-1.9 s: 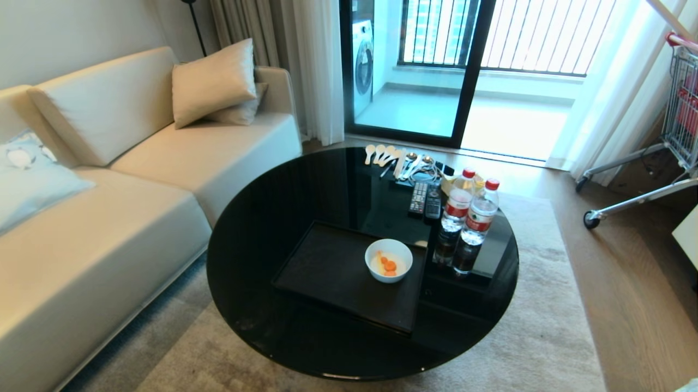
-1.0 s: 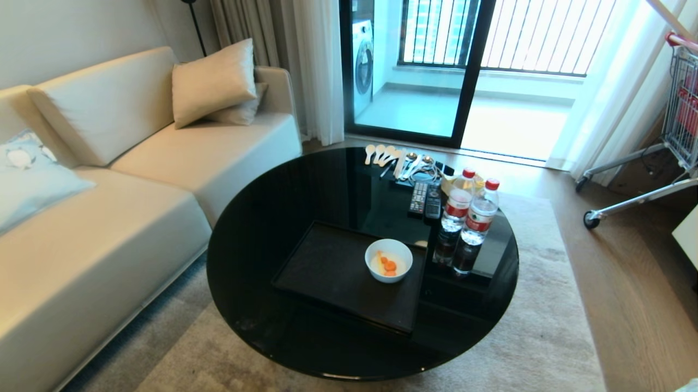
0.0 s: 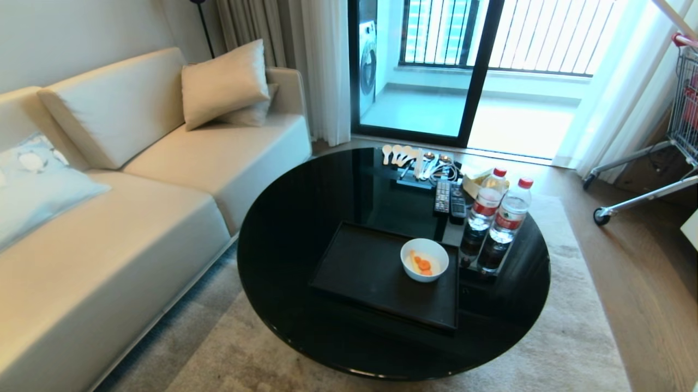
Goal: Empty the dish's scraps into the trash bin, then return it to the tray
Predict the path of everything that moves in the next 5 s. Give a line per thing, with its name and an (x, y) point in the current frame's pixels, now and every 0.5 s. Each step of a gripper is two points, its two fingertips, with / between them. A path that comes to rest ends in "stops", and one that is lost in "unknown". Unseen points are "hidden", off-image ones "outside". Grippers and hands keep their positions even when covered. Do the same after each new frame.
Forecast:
light blue bowl: (424, 260) (433, 260) (434, 263) (440, 285) stops
carrot and vegetable scraps: (422, 264) (430, 264) (431, 267) (437, 290) stops
robot's right gripper: outside outside outside outside outside outside outside (547, 269)/(548, 268) (462, 265)/(471, 262) (432, 272)/(465, 271) (431, 271)/(471, 271)

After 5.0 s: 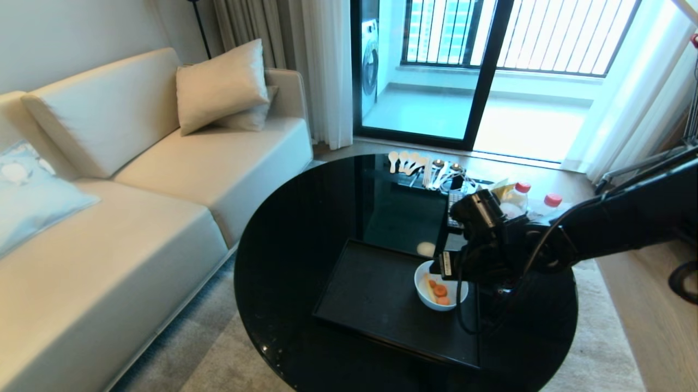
light blue bowl: (441, 285) (441, 285) (441, 285) (441, 285) (441, 285) (439, 288) (440, 291) (452, 291) (489, 288) (545, 317) (593, 363)
carrot and vegetable scraps: (437, 291) (437, 291) (437, 291) (437, 291) (437, 291) (435, 293) (436, 297) (449, 296) (484, 295) (536, 324) (577, 367)
robot's right gripper: (431, 271)/(471, 271) (439, 273)/(482, 276) (441, 281)/(483, 284) (439, 285)/(481, 288) (450, 290)/(471, 291) (461, 297)/(463, 297) (464, 294)/(465, 294) (478, 296)/(479, 296) (508, 286)/(510, 287) (579, 330)/(581, 331) (632, 385)/(634, 386)

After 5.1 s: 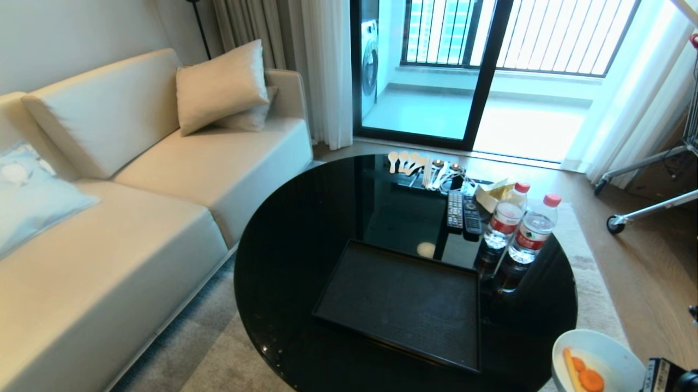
light blue bowl: (601, 375) (612, 384) (613, 383) (614, 385) (614, 387) (616, 386) (620, 388) (623, 391) stops

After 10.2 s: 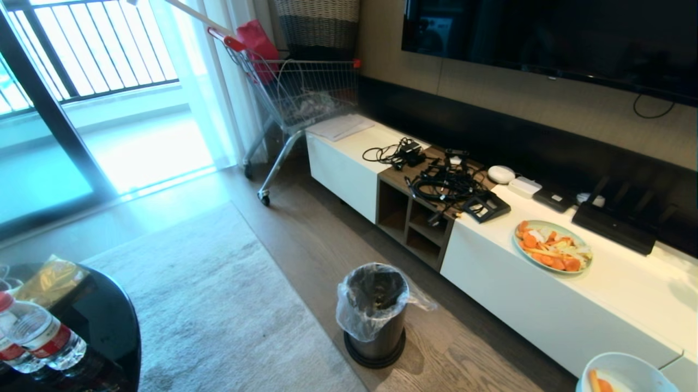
light blue bowl: (630, 391) (631, 391) (631, 390) (631, 381) (620, 345) (604, 311) (594, 298) (586, 284) (542, 243) (481, 206) (438, 187)
carrot and vegetable scraps: (600, 387) (601, 387) (603, 387) (611, 382) (601, 347) (586, 314) (577, 301) (570, 288) (528, 249) (472, 213) (433, 195)
robot's right gripper: outside outside outside outside (665, 375)/(668, 376) (636, 322)/(638, 323) (628, 316)/(630, 317) (625, 308)/(627, 310) (574, 251)/(576, 252) (504, 212)/(506, 212) (464, 190)/(465, 191)

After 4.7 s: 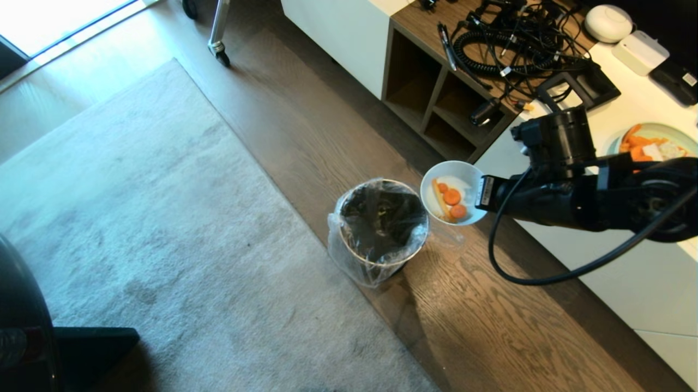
light blue bowl: (455, 193) (423, 183) (409, 179) (402, 178) (398, 177) (400, 172) (392, 183) (384, 181) (393, 196) (386, 187) (380, 179)
carrot and vegetable scraps: (449, 200) (419, 189) (407, 183) (401, 178) (397, 175) (399, 168) (392, 178) (386, 176) (392, 194) (384, 190) (377, 186)
robot's right gripper: (484, 199)/(485, 199) (448, 183)/(450, 183) (437, 168)/(438, 167) (424, 161)/(426, 160) (416, 163)/(417, 162) (422, 158)/(423, 156) (410, 166)/(411, 165) (401, 161)/(402, 159) (407, 178)/(408, 176) (407, 148)/(408, 146) (396, 136)/(397, 135)

